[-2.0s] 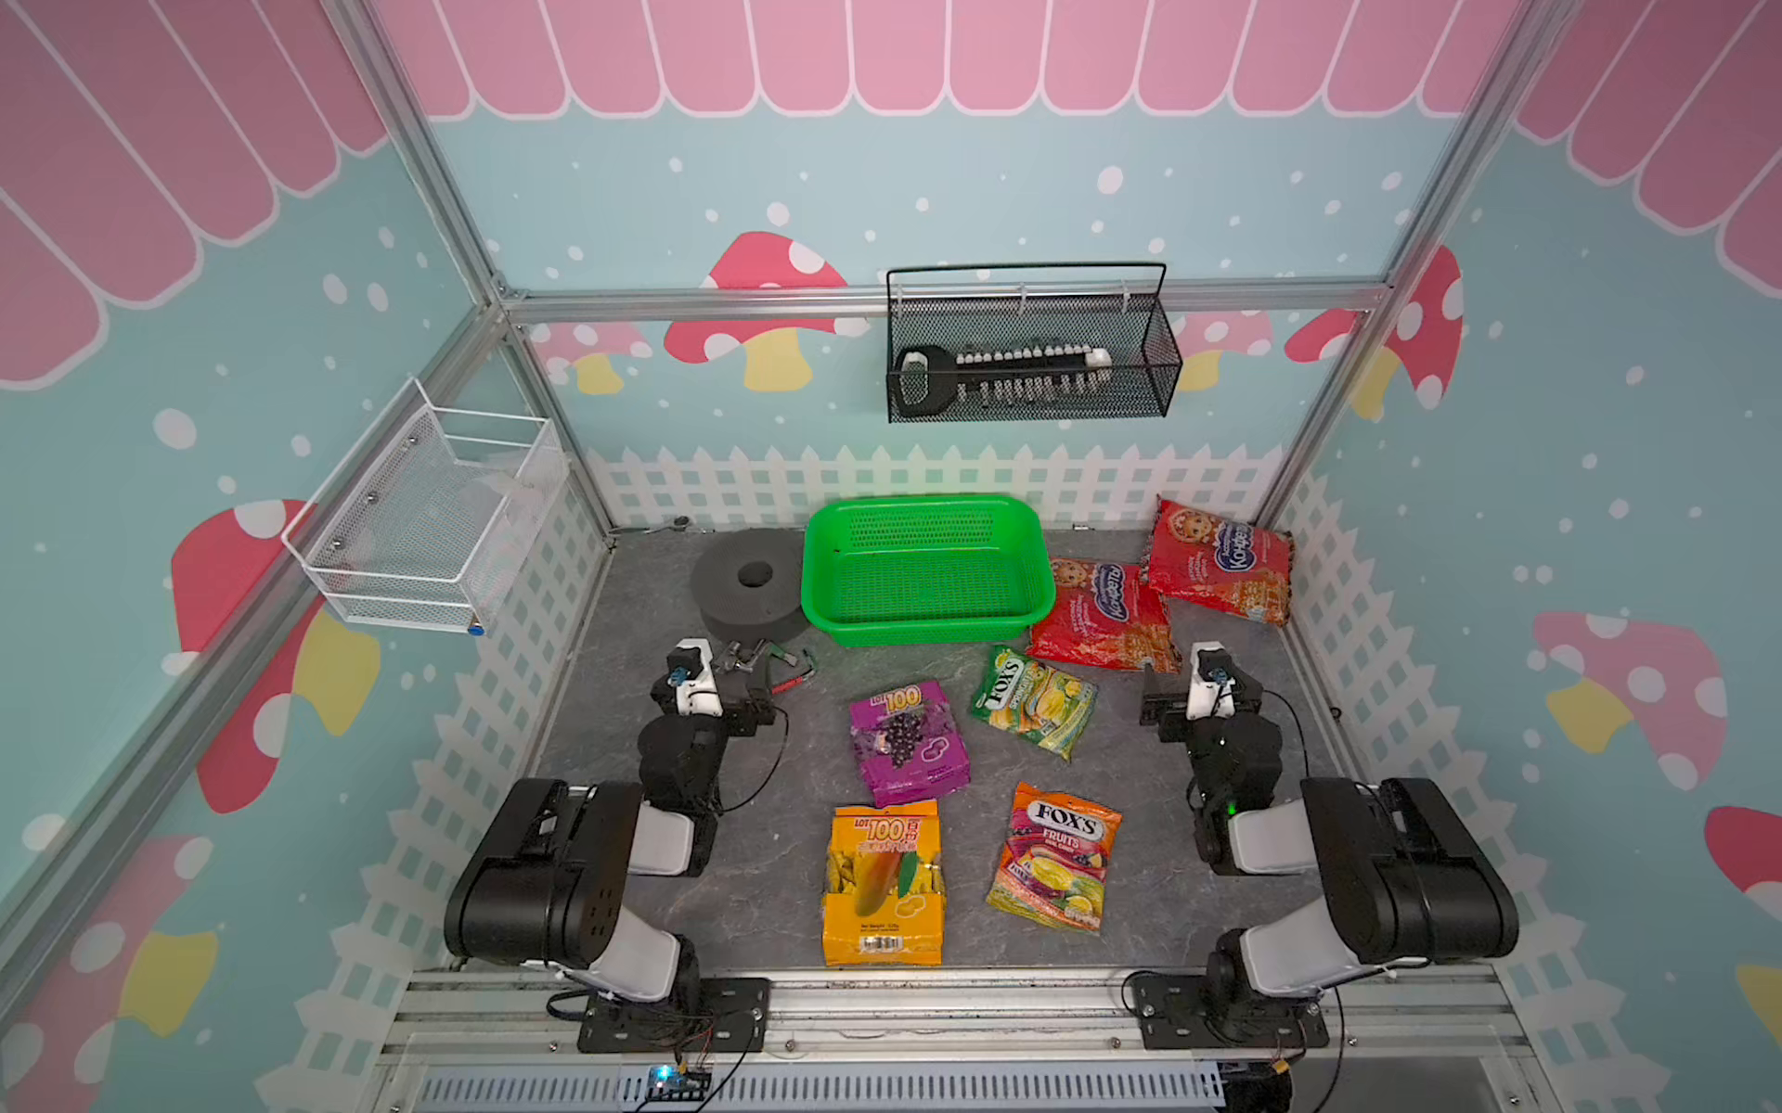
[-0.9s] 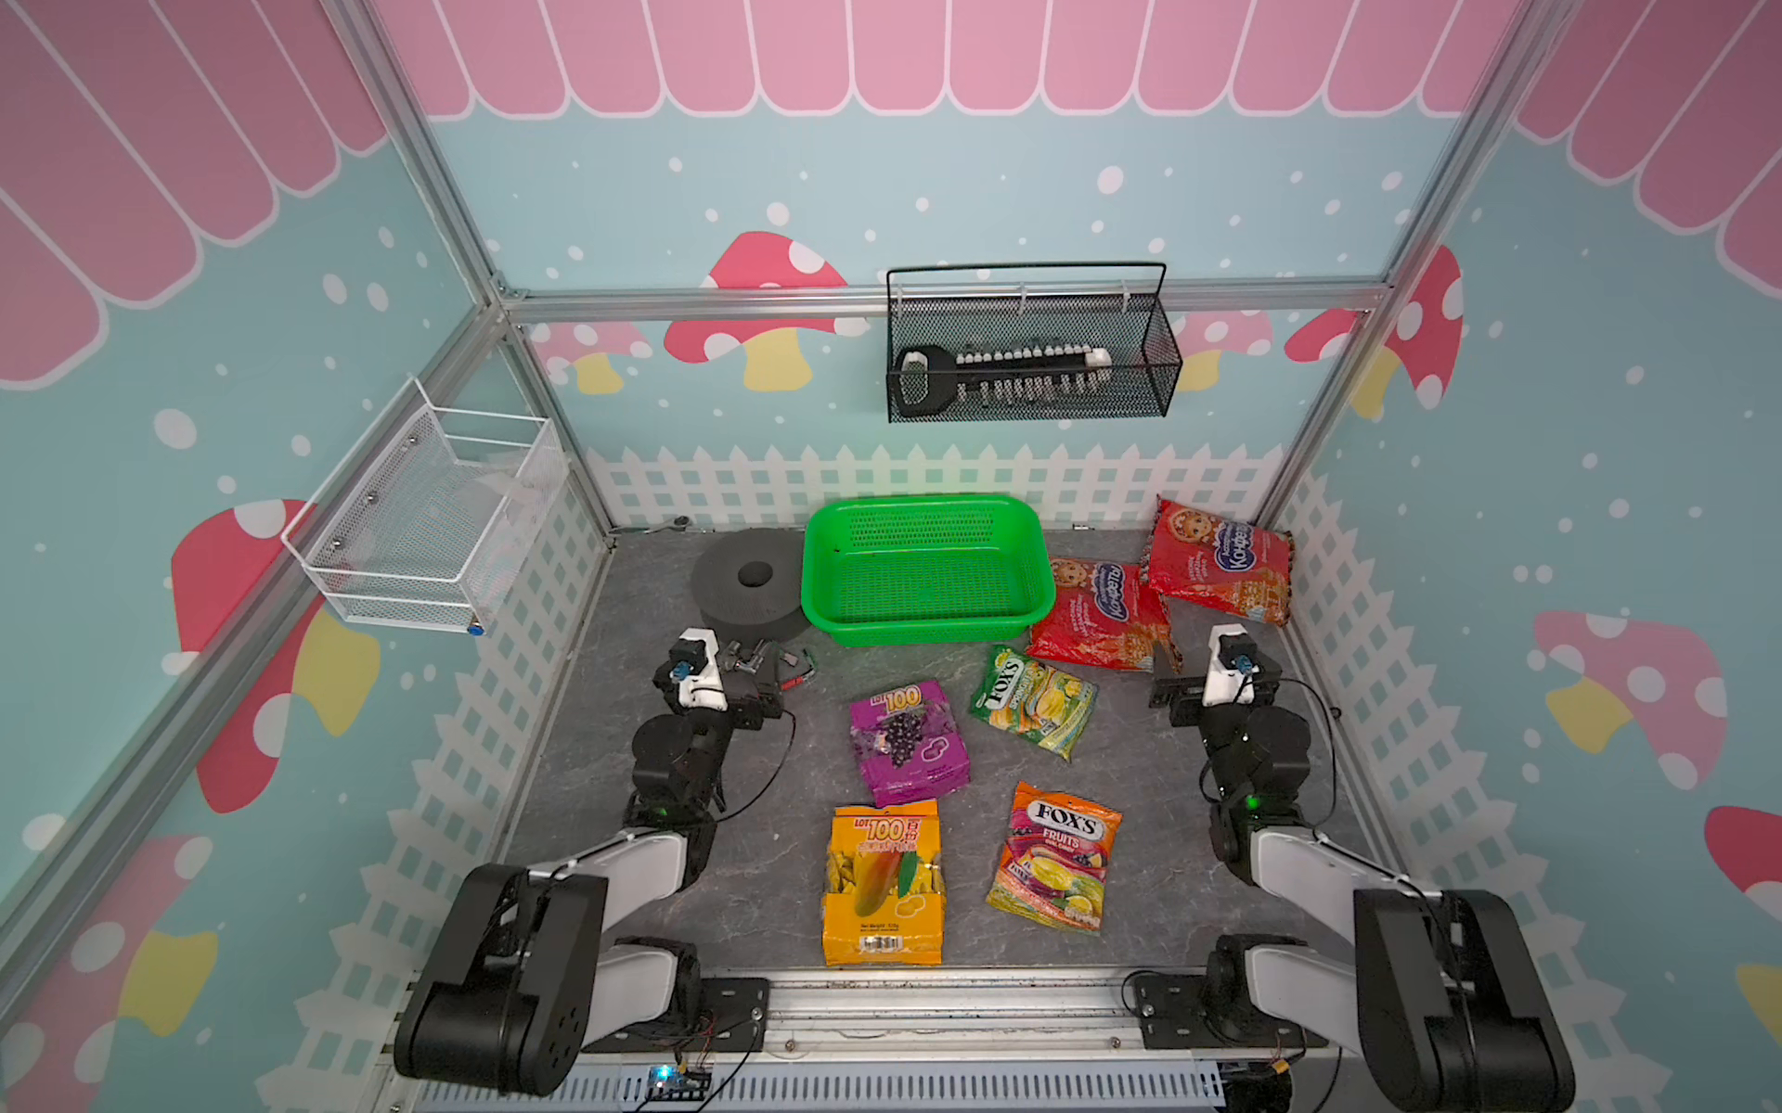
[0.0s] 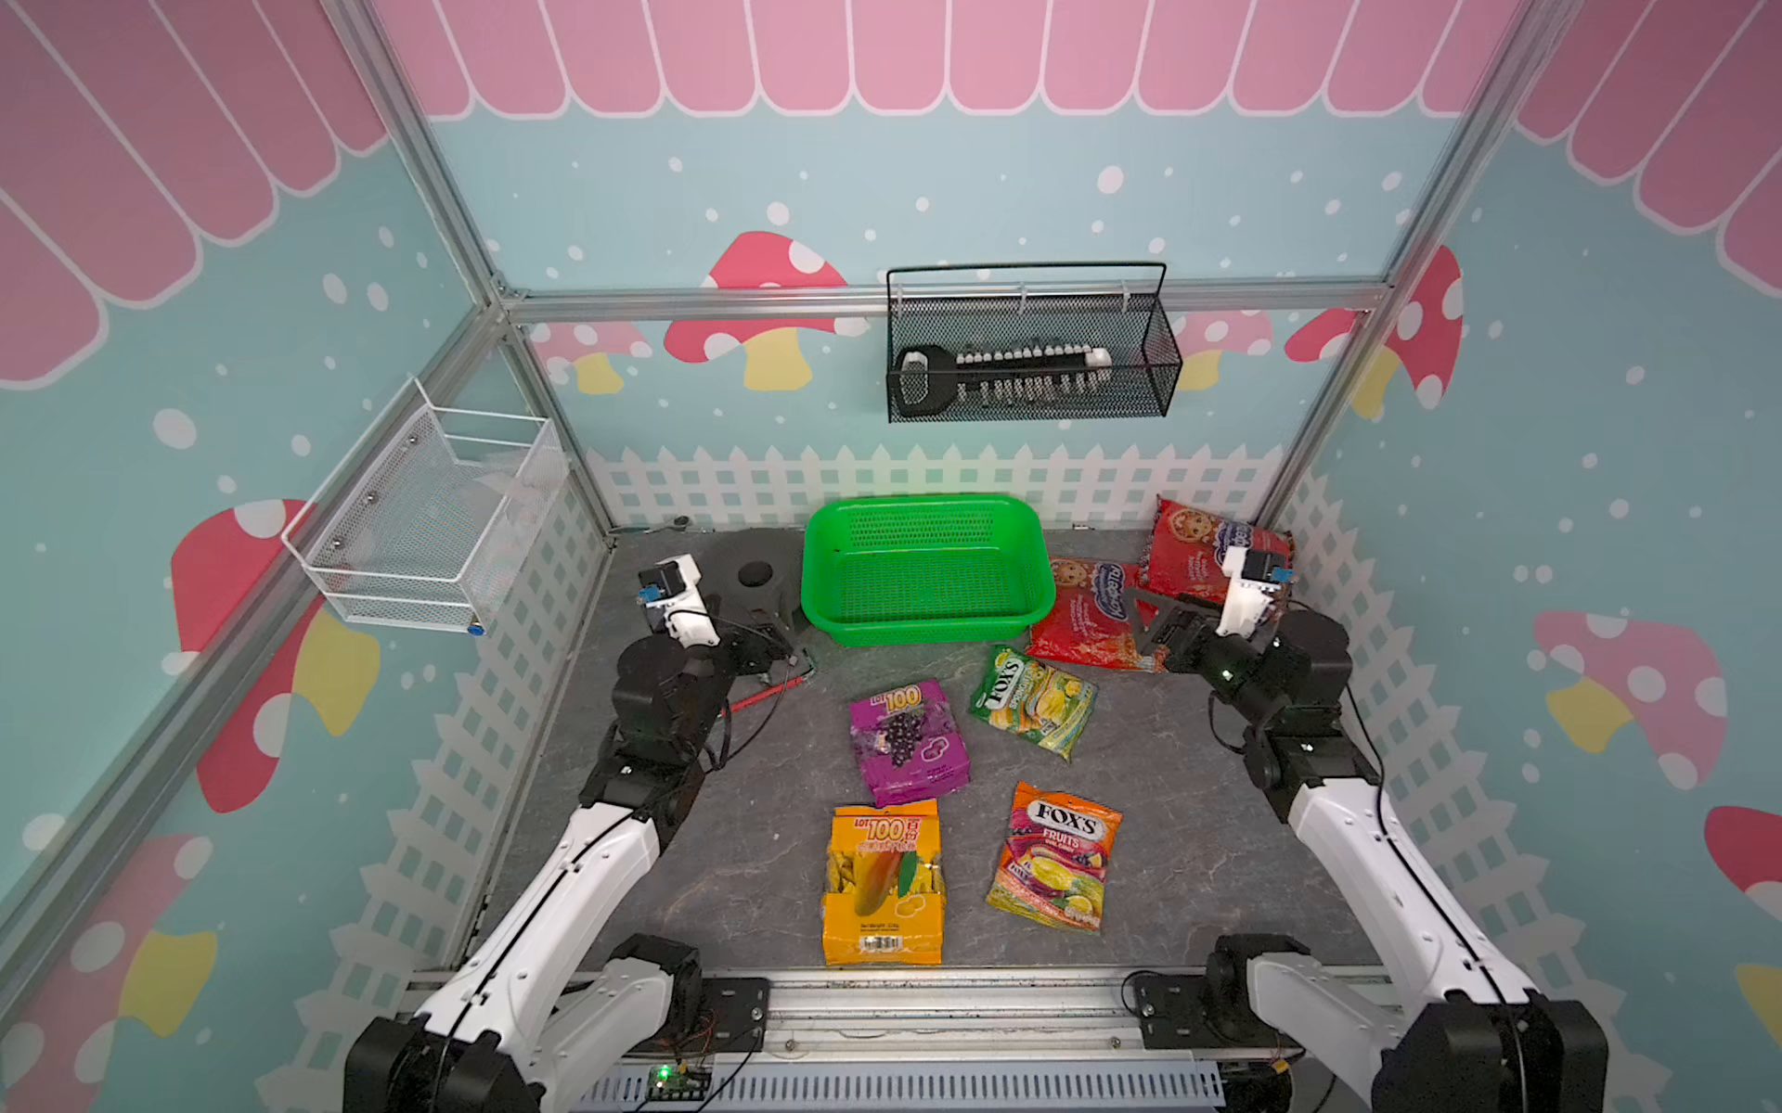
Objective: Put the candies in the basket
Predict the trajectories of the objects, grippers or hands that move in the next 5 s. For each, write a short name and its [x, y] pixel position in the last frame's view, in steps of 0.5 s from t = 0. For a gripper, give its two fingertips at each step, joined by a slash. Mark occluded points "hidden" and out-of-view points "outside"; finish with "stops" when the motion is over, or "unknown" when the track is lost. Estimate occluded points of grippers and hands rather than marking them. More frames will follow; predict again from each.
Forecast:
purple grape candy bag: [908, 740] [908, 740] [908, 740] [910, 740] [910, 740] [919, 708] [930, 667] [946, 621] [962, 585] stops
robot's left gripper: [720, 595]/[786, 585] [823, 682]/[872, 662] [849, 742]/[885, 719] [857, 748]/[883, 731] [861, 743]/[879, 732] [850, 725]/[874, 712] [810, 628]/[843, 611] [816, 619]/[851, 601] stops
robot's right gripper: [1126, 591]/[1174, 599] [989, 665]/[1020, 653] [943, 693]/[967, 684] [927, 700]/[945, 696] [928, 706]/[941, 703] [929, 695]/[930, 695] [932, 649]/[933, 648] [954, 578]/[955, 578] [976, 527]/[977, 528] [983, 551]/[983, 553] [986, 554]/[1004, 576]

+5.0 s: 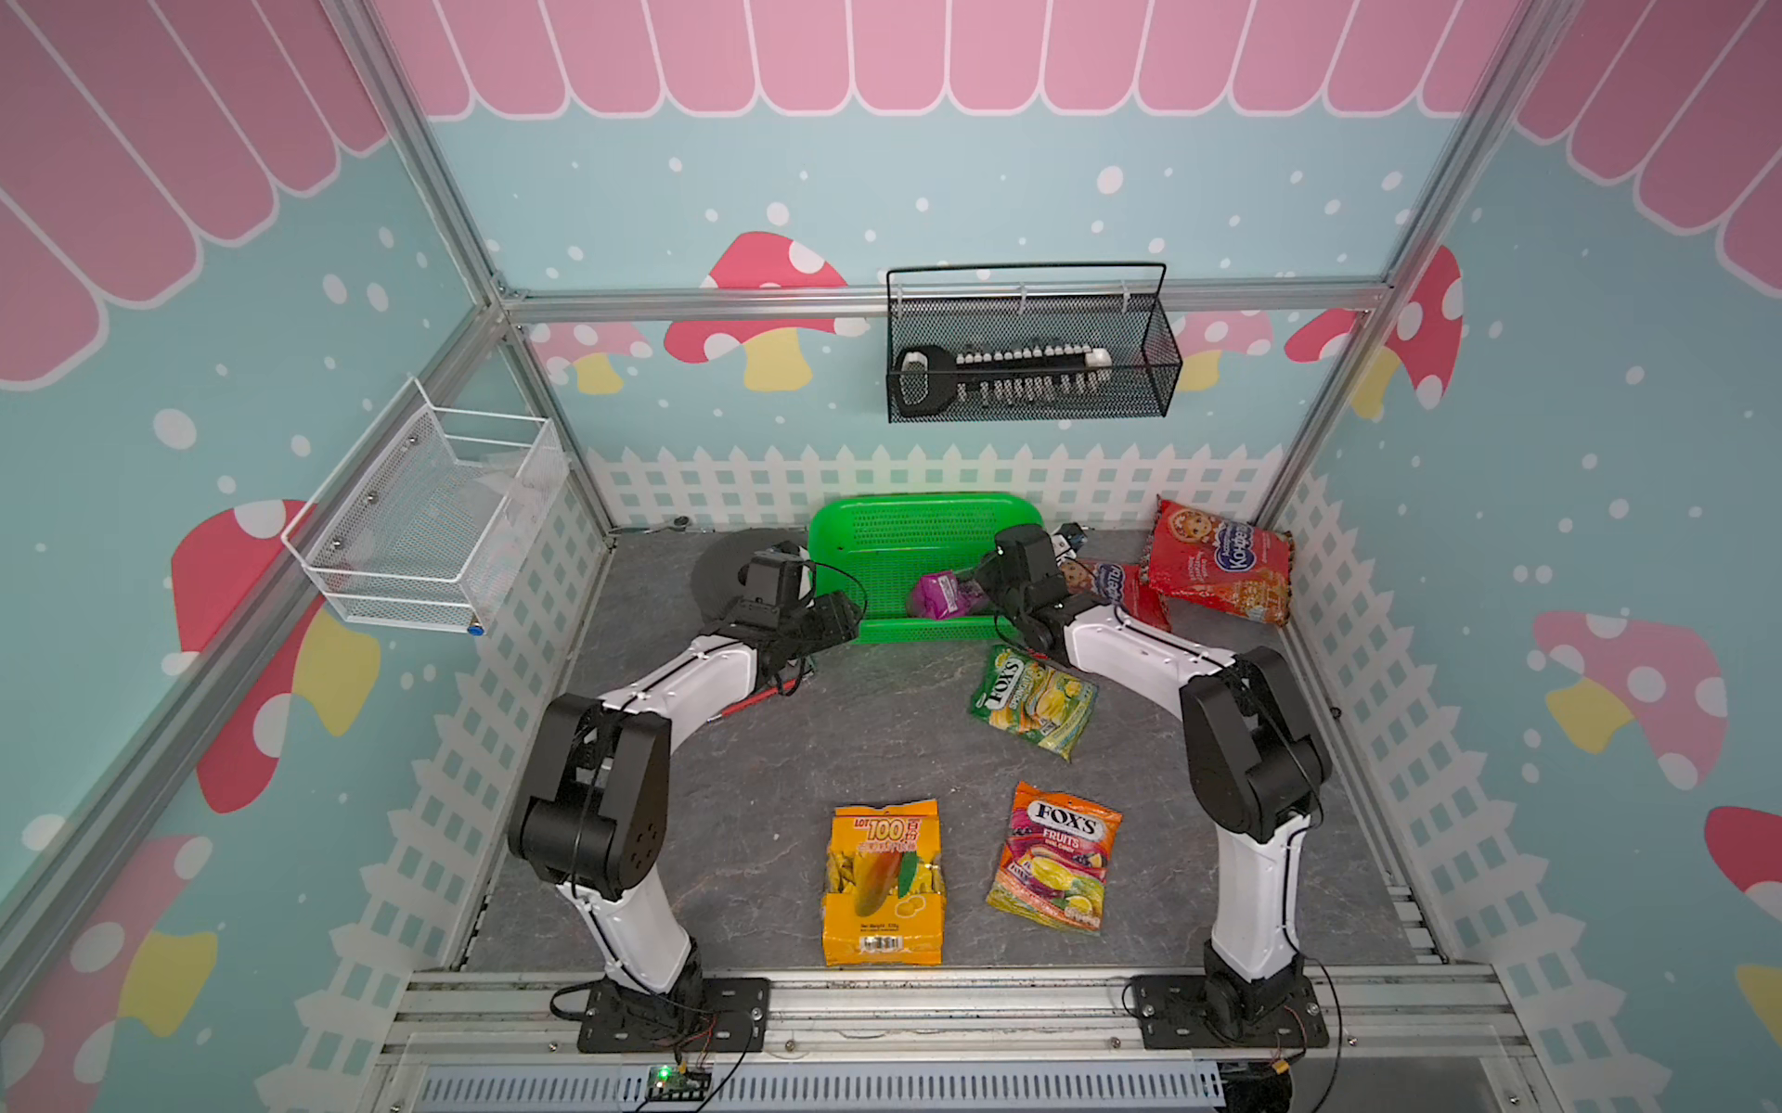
purple grape candy bag: [955, 593] [961, 593] [964, 591] [966, 593] [964, 592] [966, 586] [966, 578] [966, 574] [973, 560] [976, 568] [977, 579]
robot's left gripper: [824, 625]/[859, 612] [866, 605]/[898, 595] [918, 599]/[945, 592] [907, 596]/[935, 589] [911, 585]/[935, 582] [906, 581]/[929, 578] [910, 587]/[933, 583] [912, 595]/[937, 590] [905, 611]/[930, 605] [904, 611]/[929, 604] [889, 605]/[913, 594]
robot's right gripper: [986, 554]/[1004, 576] [962, 540]/[1014, 527] [999, 551]/[1038, 538] [989, 565]/[1023, 554] [985, 570]/[1026, 557] [1003, 580]/[1036, 567] [1003, 579]/[1015, 576] [1012, 564]/[1014, 564] [1018, 534]/[1019, 534] [1013, 550]/[1042, 536] [962, 528]/[1000, 509]

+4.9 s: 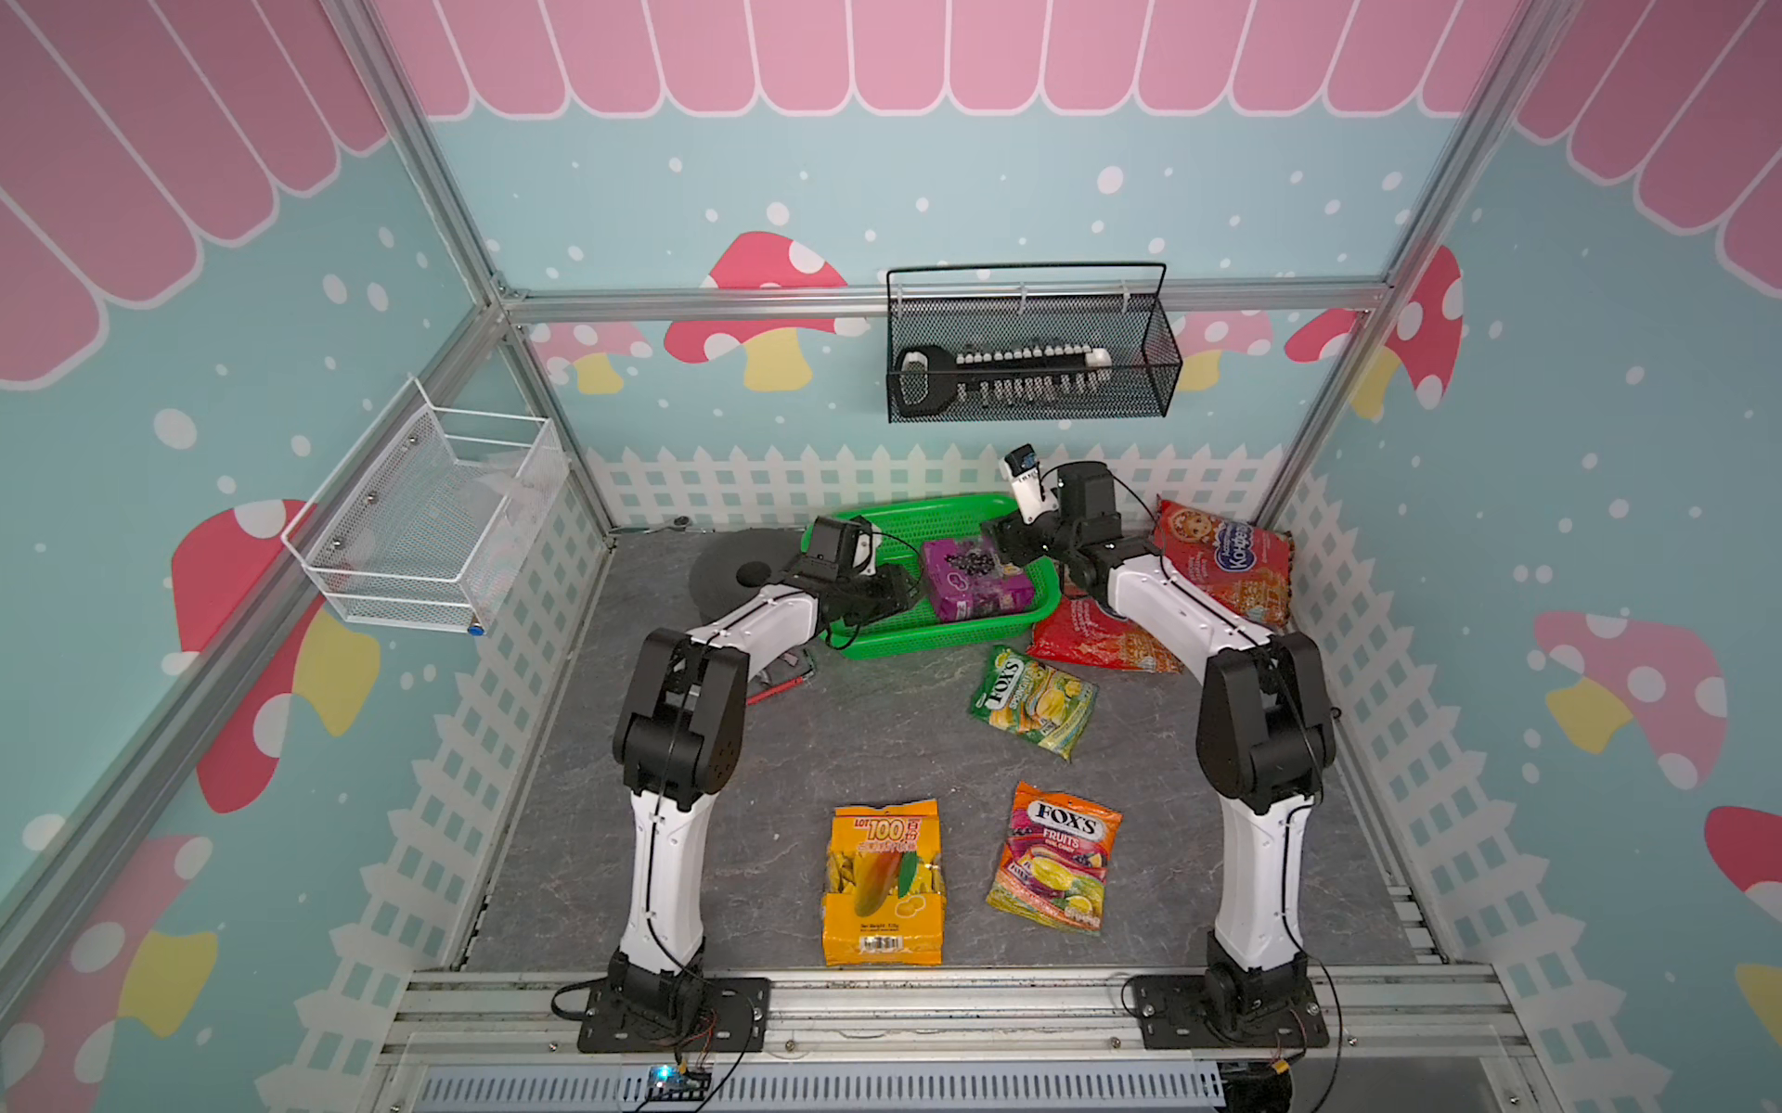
robot's left gripper: [898, 600]/[923, 590] [844, 605]/[870, 592] [810, 616]/[840, 603] [814, 625]/[844, 613] [819, 598]/[852, 582] [827, 593]/[860, 578] [830, 594]/[865, 582] [835, 594]/[870, 584] [828, 593]/[864, 583] [797, 612]/[834, 601] [791, 623]/[829, 612]
robot's right gripper: [982, 526]/[1019, 507] [927, 570]/[962, 555] [931, 561]/[965, 549] [929, 546]/[967, 532] [941, 548]/[981, 538] [953, 598]/[988, 593] [954, 583]/[989, 580] [951, 567]/[988, 565] [997, 560]/[1042, 557] [1027, 576]/[1063, 574] [1043, 602]/[1060, 600]

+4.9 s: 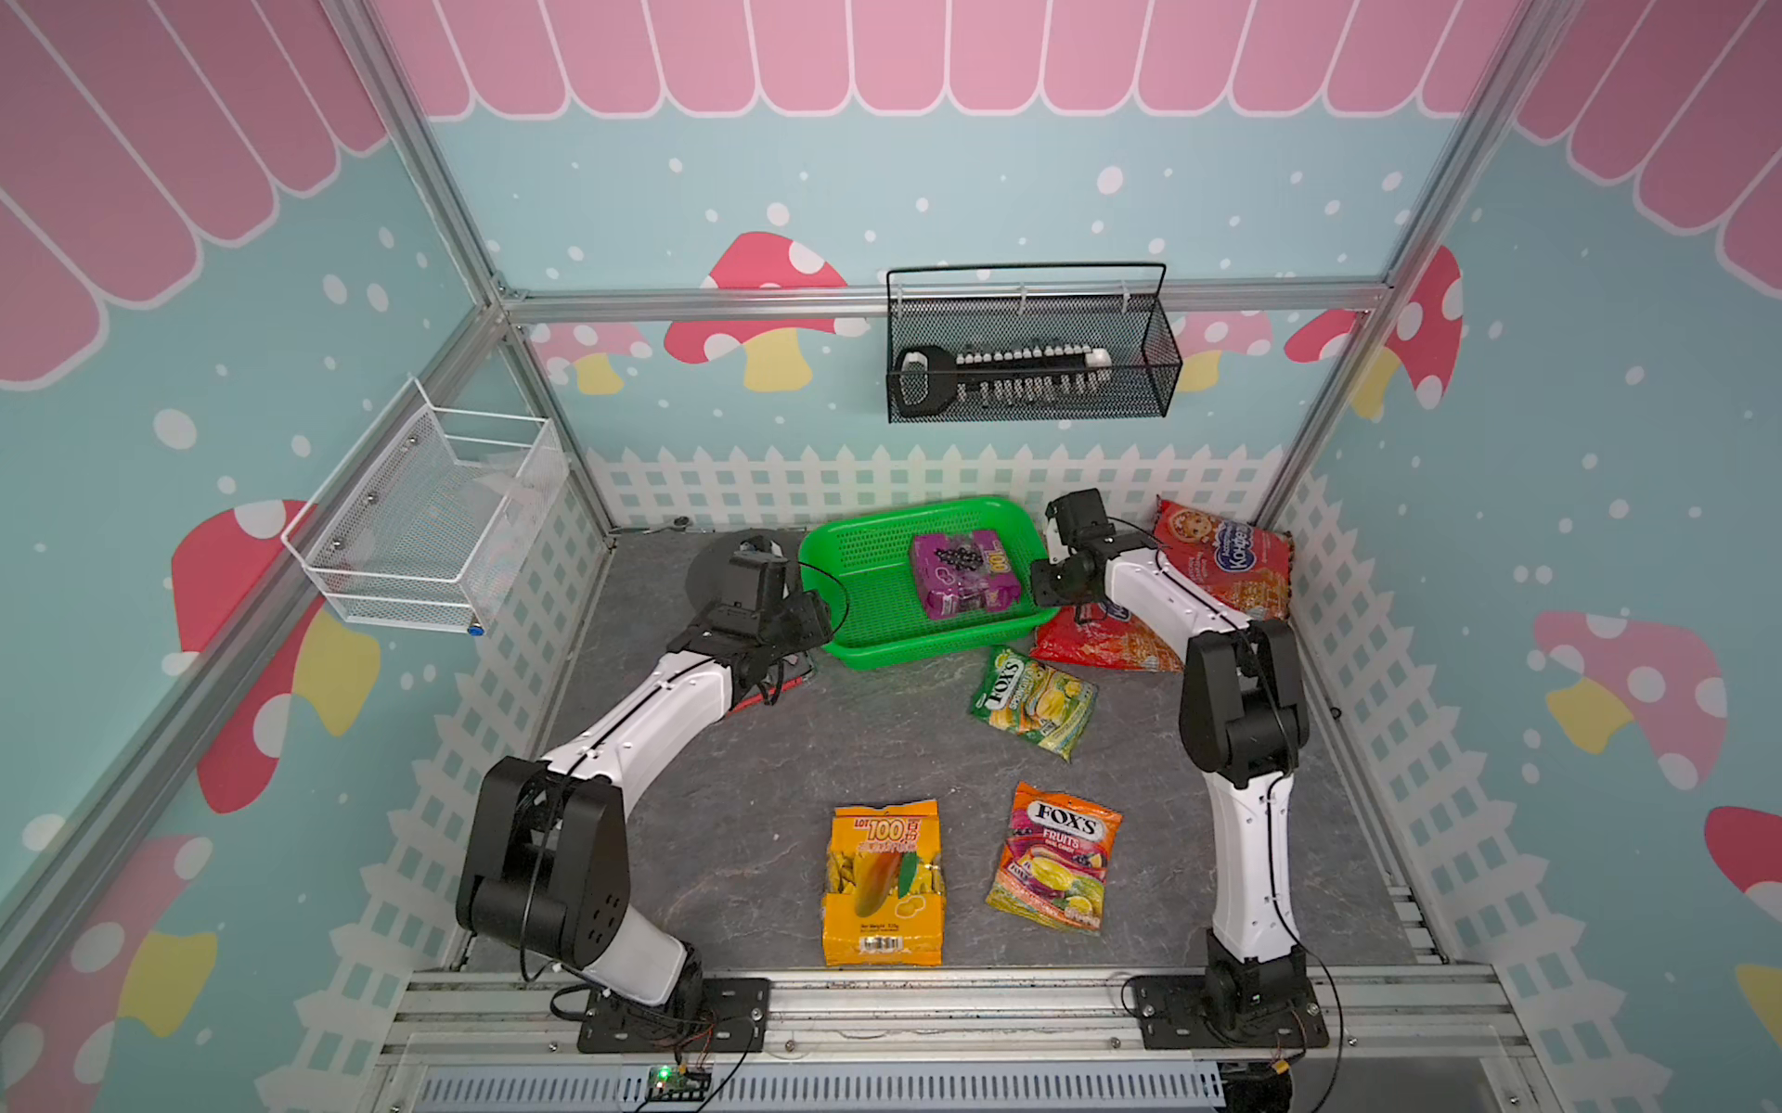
purple grape candy bag: [966, 573] [980, 607] stops
yellow mango candy bag: [883, 882] [883, 882] [883, 882] [883, 882] [883, 882] [883, 882] [883, 882] [883, 884] [878, 853] [879, 812] [887, 778]
green plastic basket: [930, 579] [944, 618] stops
green Fox's candy bag: [1033, 701] [1052, 726] stops
robot's left gripper: [791, 621]/[828, 610] [795, 626]/[832, 615] [807, 692]/[841, 681] [818, 795]/[848, 777] [836, 833]/[860, 813] [843, 834]/[862, 817] [835, 821]/[855, 803] [820, 805]/[839, 786] [814, 795]/[833, 776] [804, 765]/[825, 746] [801, 757]/[822, 737]
robot's right gripper: [1039, 591]/[1056, 590] [1061, 632]/[1081, 629] [1041, 639]/[1078, 634] [952, 769]/[967, 738] [919, 839]/[913, 791] [898, 825]/[896, 786] [898, 840]/[895, 802] [891, 832]/[889, 816] [886, 811]/[886, 809] [890, 736]/[890, 735] [896, 652]/[897, 651]

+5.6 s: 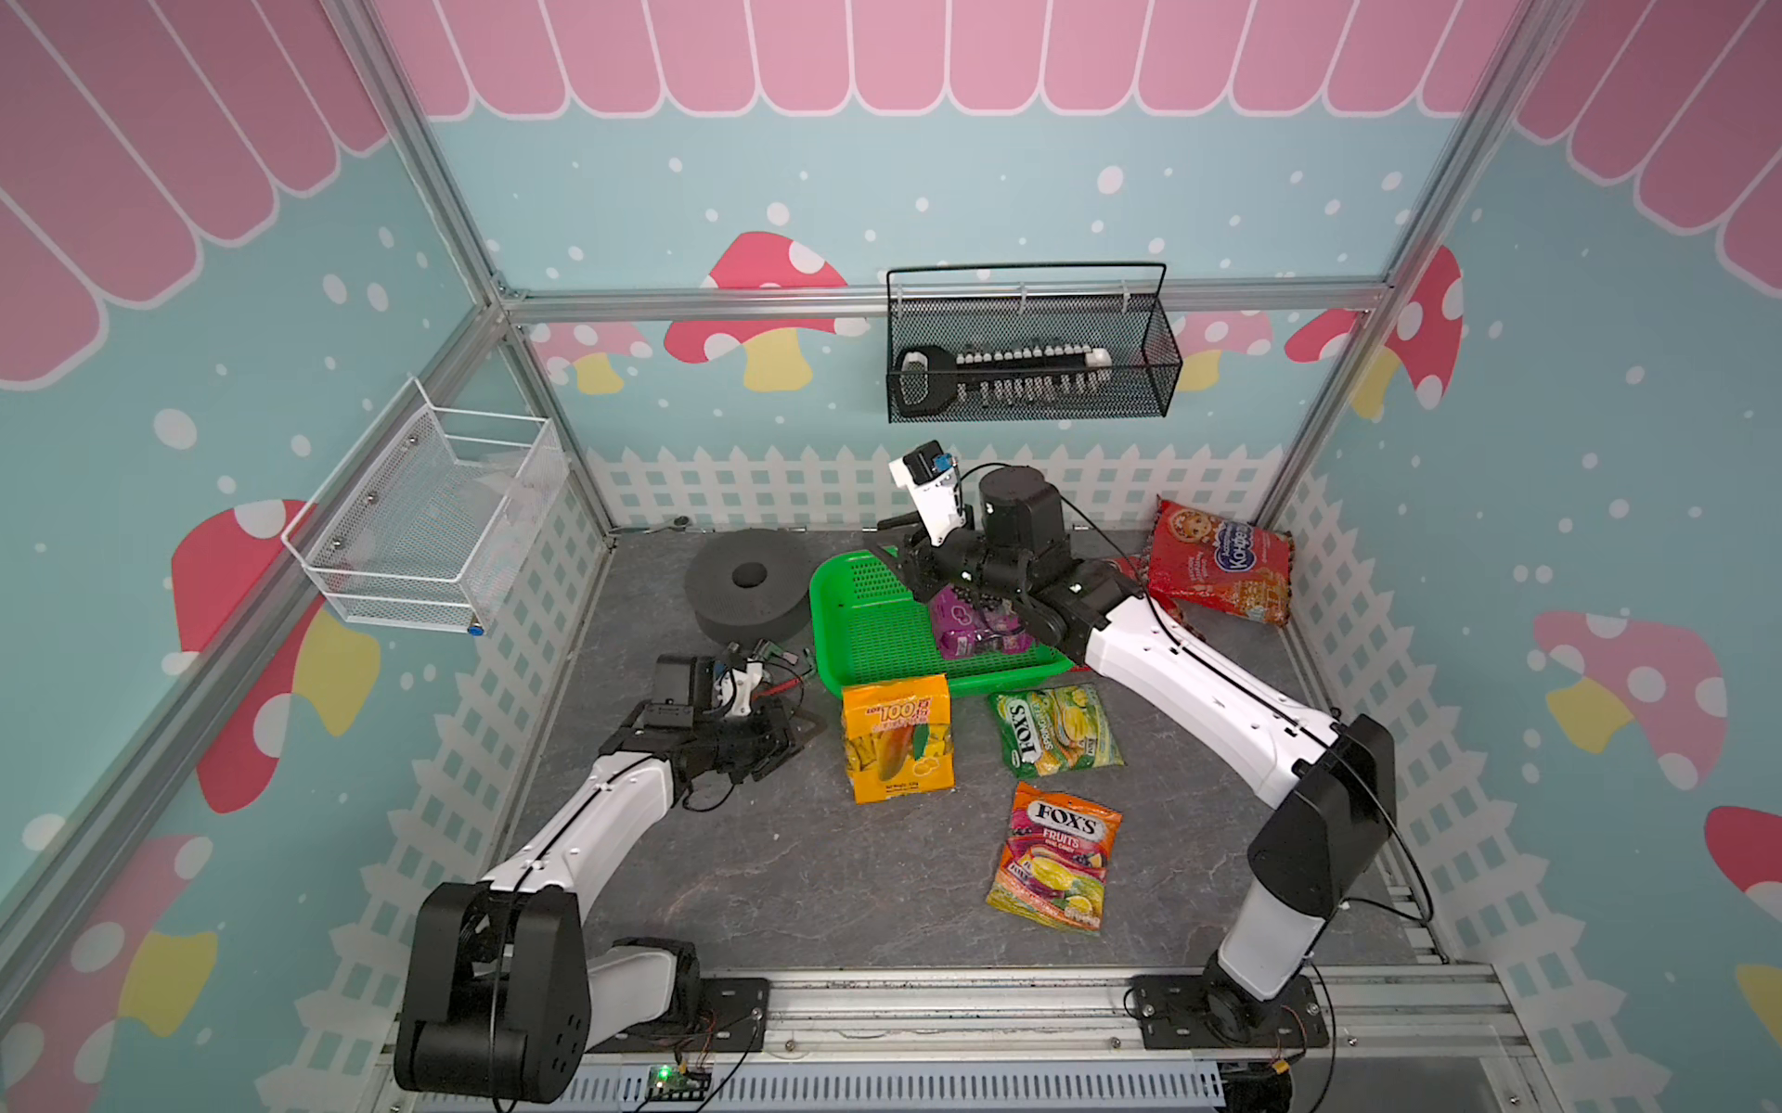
yellow mango candy bag: [897, 737] [900, 736] [904, 735] [906, 735] [916, 709] [916, 644] [895, 608] [883, 617] stops
robot's left gripper: [802, 745]/[824, 725] [873, 669]/[908, 686] [929, 663]/[946, 723] [919, 689]/[922, 706] [914, 699]/[915, 702] [888, 579]/[890, 580] [881, 584]/[883, 585] [866, 591]/[867, 591] [845, 587]/[862, 582] [839, 576]/[867, 571] [787, 558]/[817, 546]
robot's right gripper: [867, 539]/[881, 529] [932, 669]/[959, 636] [1001, 675]/[1036, 649] [1013, 666]/[1048, 641] [1005, 671]/[1036, 647] [992, 635]/[1029, 617] [945, 628]/[976, 628] [917, 607]/[944, 614] [910, 637]/[942, 626] [887, 670]/[912, 627] [872, 654]/[891, 607]

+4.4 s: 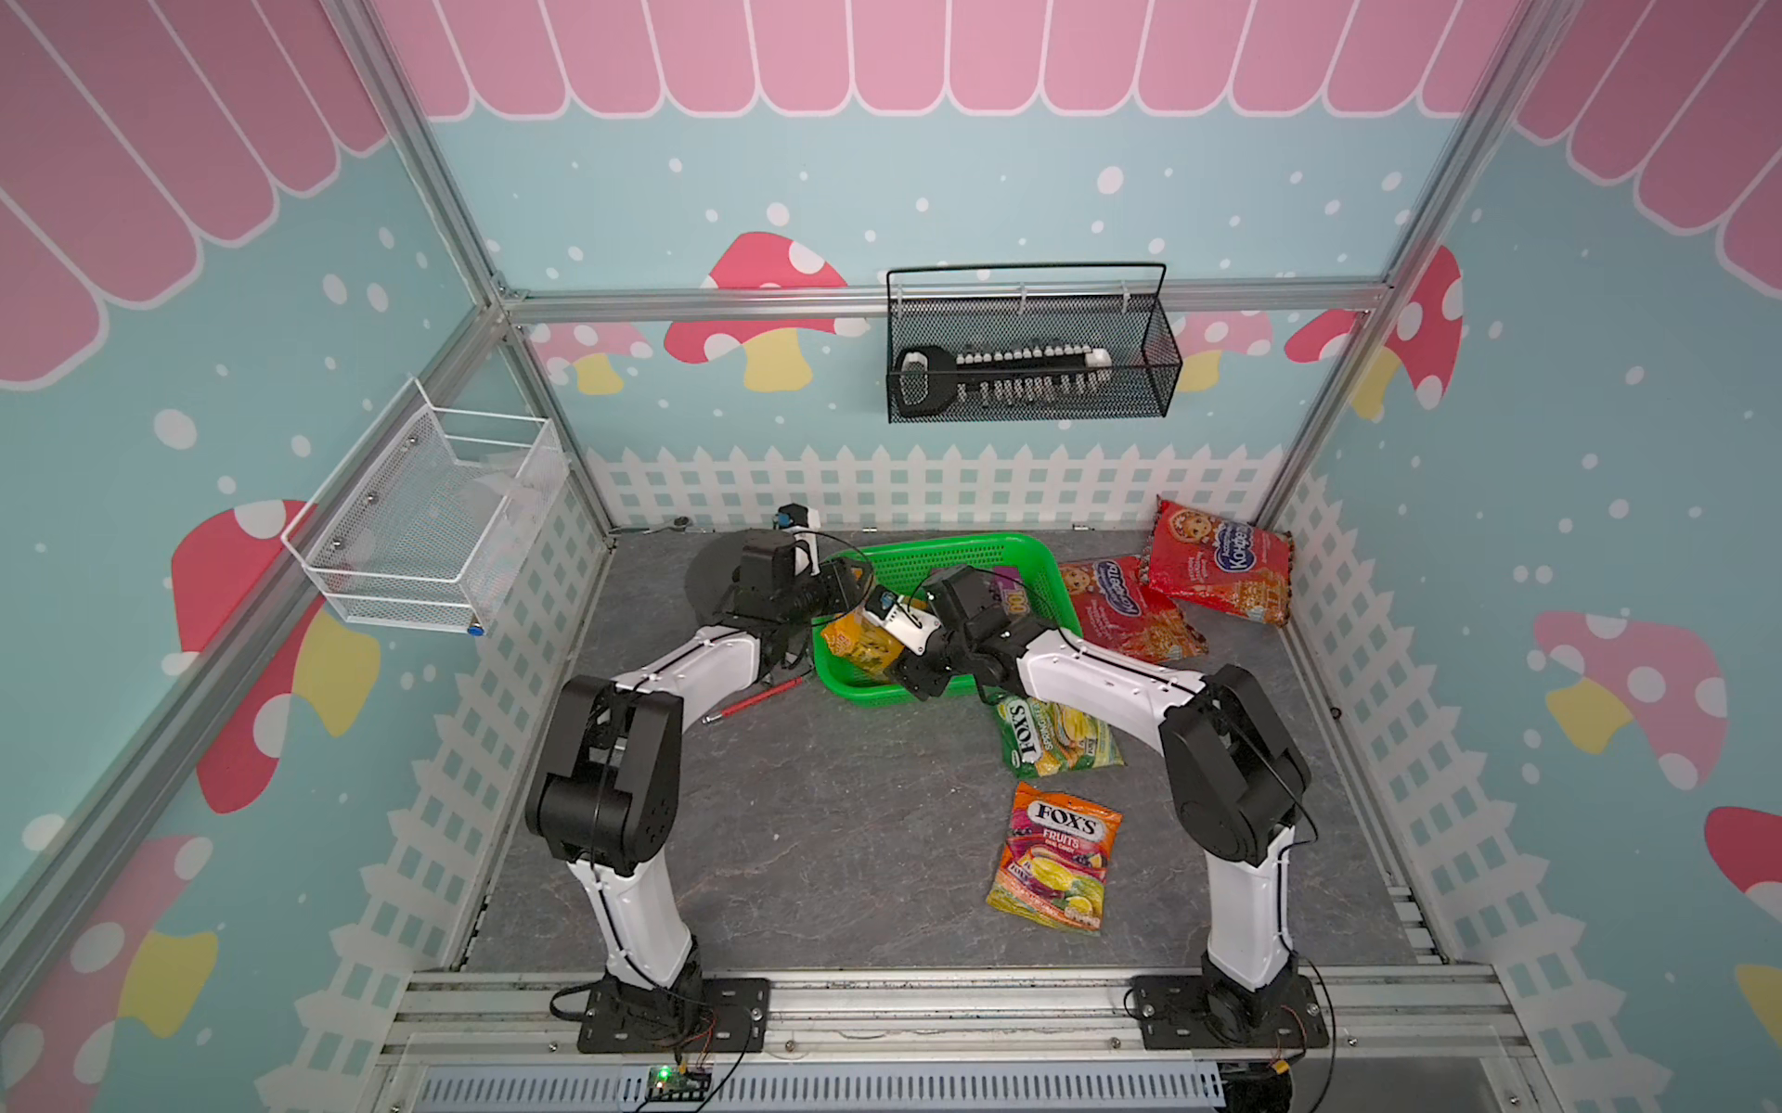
robot's left gripper: [842, 573]/[868, 568] [793, 560]/[823, 549] [783, 583]/[812, 569] [788, 597]/[816, 584] [813, 630]/[842, 618] [814, 638]/[843, 626] [797, 656]/[828, 643] [814, 661]/[834, 653] [811, 664]/[825, 658] [800, 687]/[815, 681] [792, 688]/[821, 680]
robot's right gripper: [888, 672]/[913, 632] [871, 658]/[891, 611] [887, 644]/[906, 598] [877, 626]/[898, 582] [887, 616]/[920, 575] [868, 620]/[891, 607] [864, 643]/[880, 642] [864, 637]/[882, 636] [859, 636]/[884, 633] [932, 640]/[972, 631] [1025, 769]/[1065, 761]

